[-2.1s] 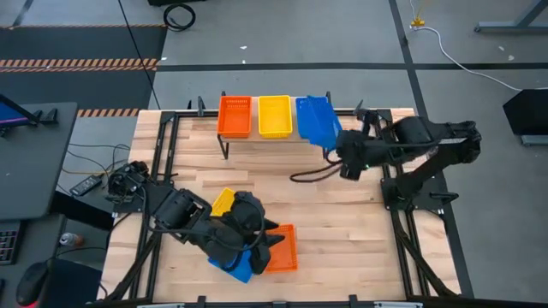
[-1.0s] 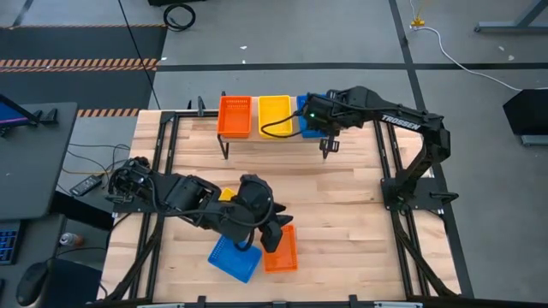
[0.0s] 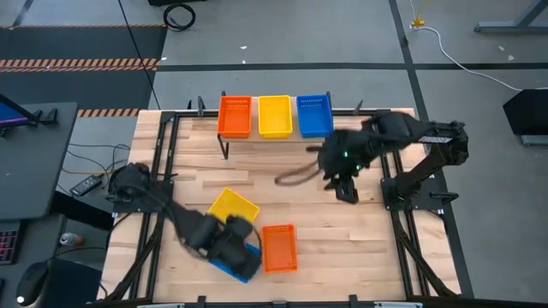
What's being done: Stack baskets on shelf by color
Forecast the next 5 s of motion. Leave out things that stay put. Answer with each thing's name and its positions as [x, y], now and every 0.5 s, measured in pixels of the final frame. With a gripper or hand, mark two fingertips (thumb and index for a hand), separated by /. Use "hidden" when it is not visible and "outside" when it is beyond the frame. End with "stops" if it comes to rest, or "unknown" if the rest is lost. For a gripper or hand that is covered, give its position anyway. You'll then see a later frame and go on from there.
blue plastic basket: [235, 258] [235, 258] [235, 258] [235, 258] [235, 258] [238, 257] [243, 245] [248, 216] [273, 165] [303, 112] [310, 106]
robot's left gripper: [237, 250]/[245, 257] [247, 275]/[256, 279] [251, 268]/[261, 273] [248, 267]/[258, 271] [248, 268]/[257, 272] [255, 269]/[255, 270] [253, 274]/[254, 274] [254, 239]/[255, 240] [270, 187]/[270, 188] [299, 139]/[299, 139] [311, 121]/[312, 122]
robot's right gripper: [325, 189]/[325, 180] [327, 229]/[324, 219] [342, 246]/[337, 236] [342, 247]/[338, 237] [351, 241]/[347, 231] [355, 221]/[352, 211] [350, 211]/[348, 201] [350, 205]/[350, 196] [357, 199]/[359, 190] [359, 200]/[363, 193] [360, 197]/[365, 190]

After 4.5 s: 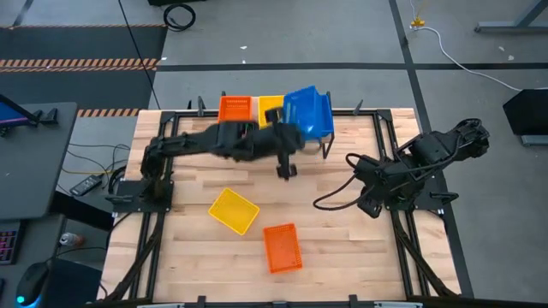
blue plastic basket: [303, 112] [310, 106] [315, 101] [314, 98] [314, 97] [315, 100] [316, 105] [315, 115] stops
robot's left gripper: [299, 139]/[299, 139] [311, 121]/[312, 122] [312, 122]/[313, 123] [313, 119]/[313, 120] [312, 118]/[313, 119] [315, 120]/[315, 121] [314, 121]/[315, 123] [312, 118]/[315, 125] [294, 132]/[297, 139] [262, 164]/[265, 172] [251, 185]/[253, 192]
robot's right gripper: [359, 200]/[363, 193] [360, 197]/[365, 190] [359, 195]/[364, 188] [359, 194]/[363, 187] [358, 194]/[363, 188] [357, 195]/[362, 188] [357, 195]/[362, 188] [357, 195]/[362, 188] [348, 198]/[351, 190] [317, 237]/[318, 221] [300, 268]/[300, 251]

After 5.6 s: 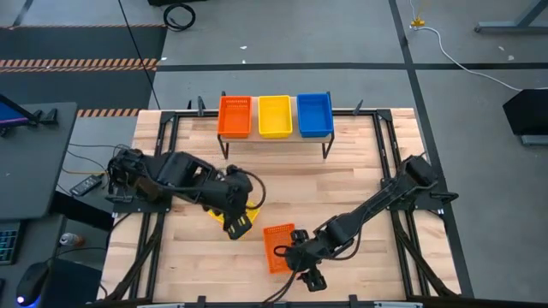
orange plastic basket: [283, 248] [289, 246] [278, 216] [267, 185] [255, 147] [245, 116] [236, 105] [235, 100] [237, 105] [236, 110] [236, 111]
robot's left gripper: [242, 210]/[245, 214] [237, 231]/[240, 235] [240, 237]/[242, 239] [253, 229]/[255, 231] [280, 244]/[282, 246] [285, 236]/[287, 238] [289, 229]/[290, 231] [287, 235]/[289, 237] [288, 233]/[289, 236] [289, 238]/[290, 240] [288, 239]/[290, 241]
robot's right gripper: [298, 280]/[293, 262] [300, 272]/[297, 264] [288, 243]/[288, 243] [281, 207]/[281, 207] [259, 174]/[259, 174] [249, 141]/[249, 141] [231, 131]/[231, 131] [236, 125]/[236, 125] [239, 127]/[239, 124] stops

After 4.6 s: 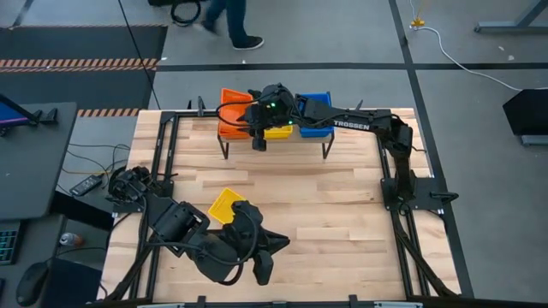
robot's left gripper: [288, 239]/[290, 241] [288, 239]/[290, 241] [288, 239]/[290, 241] [288, 240]/[289, 243] [287, 242]/[289, 244] [287, 242]/[289, 244] [288, 242]/[289, 244] [271, 234]/[272, 237] [244, 184]/[246, 186] [249, 173]/[250, 175] [250, 170]/[252, 172]
robot's right gripper: [237, 129]/[238, 120] [241, 131]/[241, 122] [242, 134]/[242, 127] [240, 128]/[240, 128] [244, 123]/[244, 123] [242, 131]/[242, 127] [243, 135]/[243, 129] [265, 193]/[263, 188] [266, 232]/[263, 226] [256, 224]/[251, 214] [253, 224]/[247, 212]

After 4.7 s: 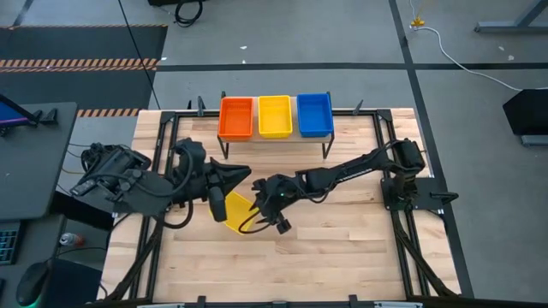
yellow plastic basket: [235, 211] [242, 215] [249, 218] [251, 224] [249, 232] [248, 241] [252, 237] [260, 226] [266, 215] [266, 194] [270, 151]
robot's left gripper: [250, 169]/[251, 171] [251, 171]/[252, 173] [251, 171]/[252, 173] [250, 171]/[252, 173] [251, 174]/[252, 176] [253, 177]/[255, 178] [261, 194]/[262, 196] [261, 197]/[262, 199] [261, 198]/[262, 200] [260, 200]/[262, 202] [263, 202]/[264, 205]
robot's right gripper: [256, 223]/[250, 211] [256, 225]/[250, 214] [261, 221]/[260, 219] [272, 214]/[272, 213] [285, 216]/[283, 213] [269, 251]/[263, 240] [270, 254]/[263, 244] [266, 248]/[259, 238] [283, 222]/[281, 218] [285, 210]/[285, 210] [286, 152]/[285, 151]

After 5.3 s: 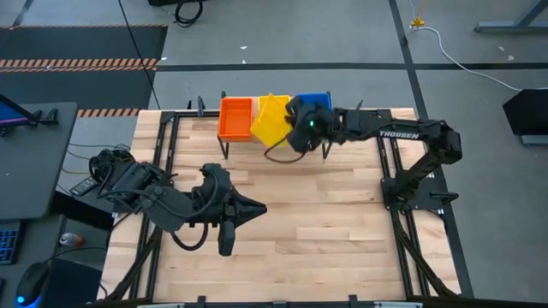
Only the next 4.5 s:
yellow plastic basket: [272, 121] [289, 98] [287, 100] [284, 101] [282, 102] [276, 108] [275, 114] stops
human hand: outside [392, 289]/[376, 275] [389, 289]/[372, 276] [387, 287]/[369, 275] [384, 282]/[367, 269] [384, 282]/[367, 271] [401, 297]/[391, 287] outside outside outside
robot's left gripper: [266, 207]/[267, 210] [274, 184]/[275, 186] [276, 182]/[277, 185] [278, 182]/[279, 184] [279, 181]/[280, 184] [279, 180]/[280, 183] [279, 182]/[280, 184] [269, 165]/[270, 167] [260, 135]/[260, 135] [277, 161]/[277, 161]
robot's right gripper: [287, 121]/[287, 120] [302, 94]/[301, 94] [301, 94]/[301, 93] [296, 91]/[294, 89] [294, 93]/[293, 90] [292, 95]/[290, 91] [298, 83]/[295, 72] [314, 107]/[319, 94] [350, 124]/[351, 121] [348, 137]/[348, 137]

